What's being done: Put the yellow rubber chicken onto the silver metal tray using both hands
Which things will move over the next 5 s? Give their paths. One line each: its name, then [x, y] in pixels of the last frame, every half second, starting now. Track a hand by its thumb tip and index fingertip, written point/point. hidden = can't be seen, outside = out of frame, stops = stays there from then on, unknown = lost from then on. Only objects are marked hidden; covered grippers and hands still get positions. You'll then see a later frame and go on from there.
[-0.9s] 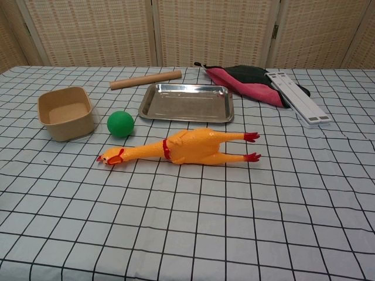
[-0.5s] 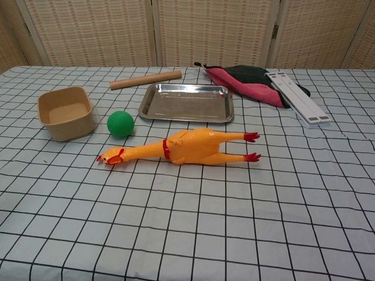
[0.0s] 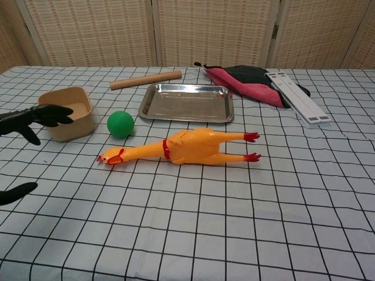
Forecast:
yellow rubber chicken: [185, 148] [185, 148] [185, 148] [185, 148] [188, 138] [195, 132] [201, 119] [205, 109] [210, 108] [213, 105] [207, 99]
left robot hand: [36, 184]/[73, 111] [119, 167]/[146, 112] [137, 163]/[160, 118] [144, 155]/[151, 140] [145, 146]/[150, 130] [147, 137]/[153, 121] [144, 126]/[150, 109] [141, 118]/[147, 98] [140, 109]/[146, 89] [138, 101]/[144, 82] [131, 93]/[137, 75]
right robot hand: outside outside outside outside outside outside [362, 138]/[301, 42] [266, 138]/[225, 56] [233, 119]/[216, 75] [234, 112]/[222, 74] [248, 116]/[214, 39]

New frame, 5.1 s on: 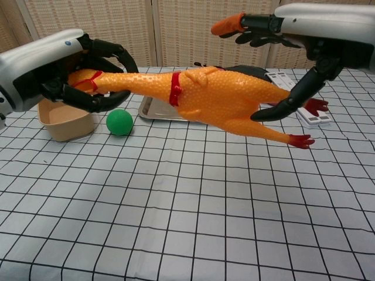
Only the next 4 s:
yellow rubber chicken: [205, 97] [210, 91] [212, 66] [210, 80] [194, 87] [190, 85] [195, 80] [198, 102] [199, 105]
left robot hand: [129, 92]/[135, 74] [129, 85]/[136, 66] [129, 84]/[134, 61] [131, 85]/[134, 65] [130, 86]/[132, 70] [141, 83]/[141, 71] [157, 77]/[155, 66] [163, 92]/[169, 66] [170, 88]/[178, 55]
right robot hand: [251, 118]/[212, 30] [240, 125]/[219, 60] [234, 88]/[215, 33] [247, 103]/[225, 38] [292, 100]/[249, 4] [362, 99]/[315, 6] [338, 99]/[299, 21] [334, 100]/[296, 26] [360, 111]/[316, 25]

